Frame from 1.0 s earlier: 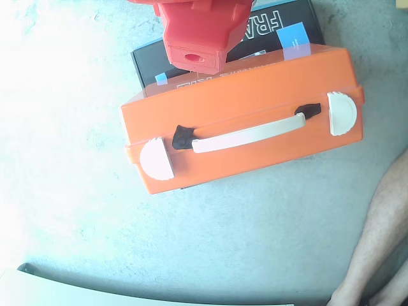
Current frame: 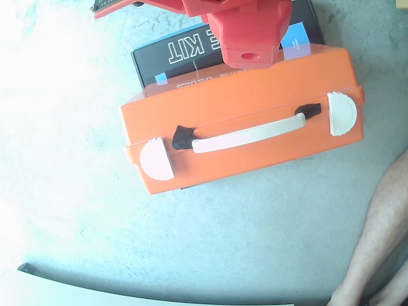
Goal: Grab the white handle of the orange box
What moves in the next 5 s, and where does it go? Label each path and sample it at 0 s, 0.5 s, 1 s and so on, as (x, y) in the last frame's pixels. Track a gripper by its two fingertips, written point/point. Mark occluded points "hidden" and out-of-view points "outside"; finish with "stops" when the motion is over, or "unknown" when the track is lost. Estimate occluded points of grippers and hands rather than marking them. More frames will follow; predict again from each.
red robot gripper: (249, 57)/(245, 30) (270, 96)/(263, 60) (284, 124)/(275, 83) (288, 143)/(279, 99) (291, 184)/(279, 130) (272, 186)/(265, 133) (263, 164)/(257, 113) (280, 142)/(269, 99) (270, 149)/(261, 106) (273, 163)/(264, 122) (265, 176)/(258, 137)

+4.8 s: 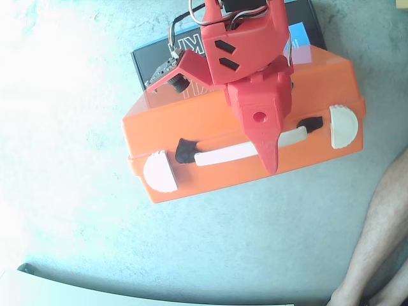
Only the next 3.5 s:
orange box with white handle: (244, 126) (242, 123) (239, 119) (239, 105) (244, 104) (246, 129) (246, 105) (241, 104)
red robot gripper: (272, 174)/(264, 134) (255, 178)/(250, 142) (240, 177)/(237, 151) (234, 161)/(234, 150) (235, 170)/(237, 162) (232, 235)/(238, 226) (239, 305)/(248, 301) (229, 305)/(239, 300)

